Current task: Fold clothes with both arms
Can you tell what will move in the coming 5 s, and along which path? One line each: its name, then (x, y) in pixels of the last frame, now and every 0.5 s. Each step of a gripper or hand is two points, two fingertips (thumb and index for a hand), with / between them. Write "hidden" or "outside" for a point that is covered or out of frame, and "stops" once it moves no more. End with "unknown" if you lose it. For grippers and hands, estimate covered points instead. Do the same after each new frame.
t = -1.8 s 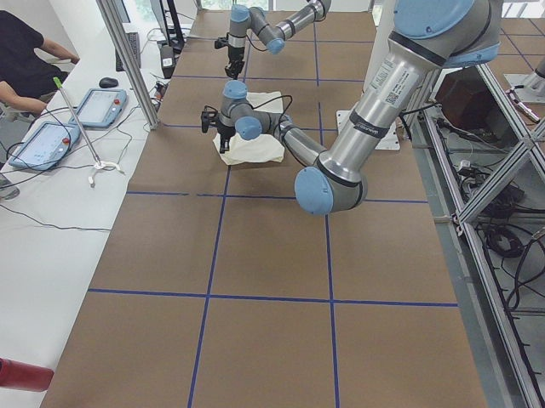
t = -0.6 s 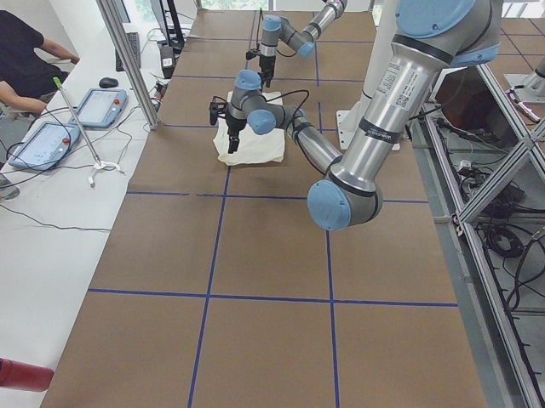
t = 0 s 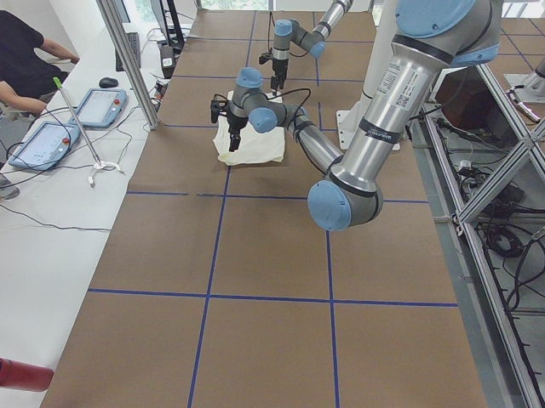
cream cloth garment: (250, 128) (255, 125) (260, 122) (265, 119) (284, 111) (292, 108) (291, 108) stops
robot's left gripper: (231, 151)/(231, 134) (231, 151)/(231, 134) (231, 151)/(231, 133) (233, 150)/(232, 133) (241, 150)/(239, 133) (248, 148)/(246, 131) (280, 139)/(275, 123) (307, 139)/(299, 127) (308, 143)/(301, 132) (305, 142)/(302, 137) (300, 142)/(300, 142)
robot's right gripper: (274, 96)/(281, 90) (278, 98)/(282, 93) (280, 95)/(280, 95) (303, 87)/(303, 87) (330, 86)/(331, 85) (337, 84)/(337, 82) (316, 75)/(320, 70) (304, 69)/(309, 64) stops

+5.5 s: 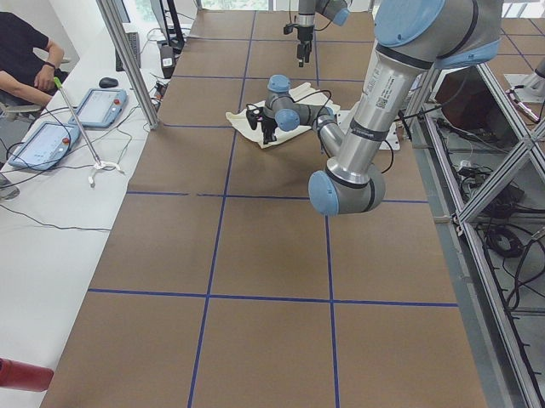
cream cloth garment: (281, 115) (273, 118) (265, 122) (260, 124) (258, 125) (256, 125) stops
hand on the right: (35, 83)/(40, 89) (32, 88)/(36, 94) (28, 93)/(32, 99) (26, 93)/(29, 100) (24, 89)/(28, 95) (23, 85)/(26, 91) stops
robot's left gripper: (271, 143)/(271, 143) (238, 143)/(238, 143) (220, 141)/(220, 141) (215, 142)/(215, 142) (213, 143)/(213, 142) (210, 144)/(209, 143) (204, 147)/(204, 140) (209, 151)/(209, 135) (229, 144)/(231, 127) (245, 137)/(248, 120) (248, 137)/(250, 120)
robot's right gripper: (302, 68)/(307, 64) (300, 69)/(306, 64) (298, 69)/(304, 65) (297, 70)/(303, 65) (296, 71)/(302, 67) (295, 73)/(301, 68) (294, 75)/(300, 70) (291, 80)/(297, 74) (292, 95)/(296, 86) (298, 112)/(300, 99) (302, 113)/(302, 100)

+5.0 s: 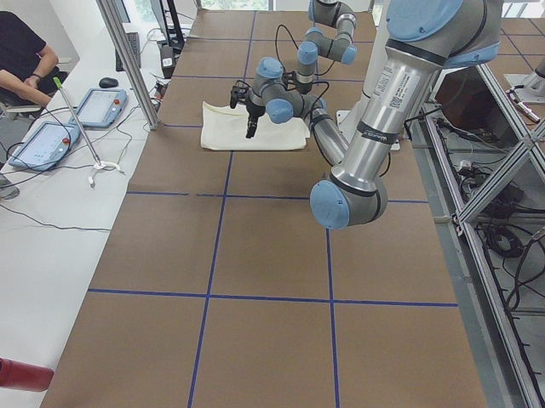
hand on the right: (24, 85)/(27, 91) (36, 83)/(41, 88) (49, 82)/(54, 85) (62, 80)/(67, 82) stops
robot's left gripper: (248, 137)/(250, 120) (251, 139)/(253, 122) (252, 139)/(254, 122) (253, 138)/(255, 121) (254, 138)/(256, 121) (255, 137)/(257, 120) (260, 138)/(261, 121) (293, 140)/(287, 125) (307, 148)/(300, 136) (304, 149)/(299, 143) (304, 148)/(302, 144)
robot's right gripper: (302, 113)/(302, 100) (303, 114)/(301, 100) (302, 114)/(301, 100) (300, 112)/(299, 98) (297, 108)/(296, 94) (296, 97)/(295, 84) (292, 92)/(290, 80) stops

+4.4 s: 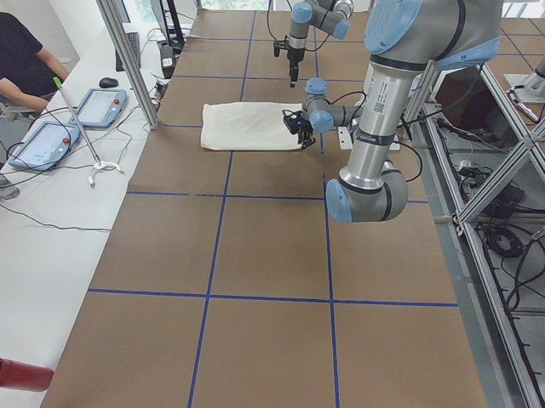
robot's right gripper: (293, 88)/(292, 78) (292, 88)/(291, 78) (293, 88)/(292, 78) (294, 91)/(294, 81) (296, 103)/(302, 94) (294, 110)/(303, 102) (296, 115)/(305, 106) (299, 117)/(308, 108) stops

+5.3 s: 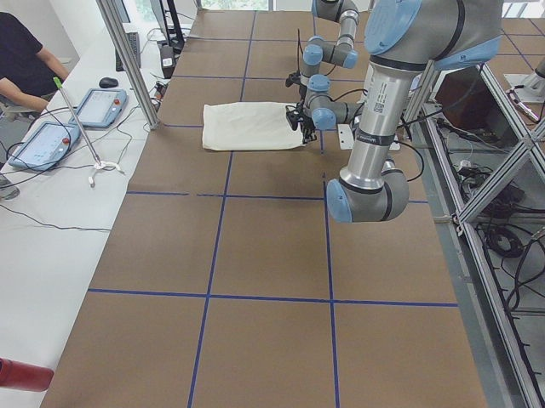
cream cloth garment: (254, 127) (255, 126) (256, 125) (263, 126) (276, 127) (271, 127) (263, 128) (256, 128) (252, 130) stops
robot's left gripper: (305, 143)/(304, 143) (305, 143)/(304, 143) (305, 143)/(305, 143) (312, 138)/(312, 138) (330, 134)/(330, 134) (327, 129)/(327, 129) (295, 120)/(295, 119) (267, 123)/(267, 123) (251, 129)/(251, 129) (241, 133)/(241, 133) (235, 138)/(235, 135)
robot's right gripper: (301, 118)/(306, 112) (303, 117)/(305, 115) (303, 116)/(303, 115) (307, 111)/(308, 110) (320, 107)/(320, 107) (310, 103)/(310, 103) (281, 97)/(282, 97) (255, 99)/(255, 99) (241, 108)/(241, 108) (238, 110)/(238, 110) (232, 113)/(237, 110)

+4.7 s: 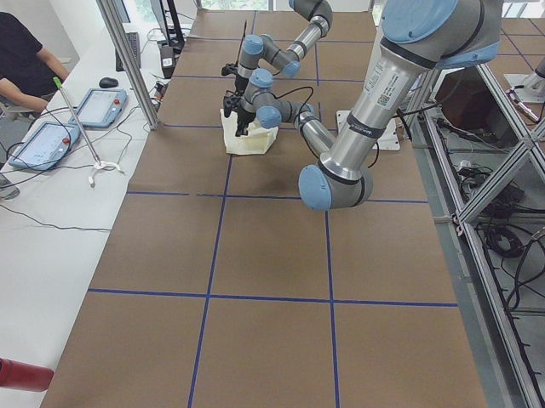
robot's left gripper: (238, 135)/(238, 135) (231, 140)/(230, 132) (222, 141)/(222, 124) (220, 140)/(220, 124) (220, 141)/(220, 124) (221, 141)/(220, 124) (221, 139)/(221, 122) (228, 144)/(228, 127) (252, 145)/(251, 127) (260, 141)/(260, 123) (267, 139)/(268, 121)
robot's right gripper: (237, 111)/(238, 111) (229, 112)/(237, 107) (229, 112)/(239, 105) (235, 117)/(246, 111) (232, 123)/(243, 117) (225, 122)/(235, 114) (216, 114)/(225, 105) (206, 103)/(214, 94) (202, 85)/(209, 76) (200, 80)/(208, 71) (200, 79)/(208, 70)

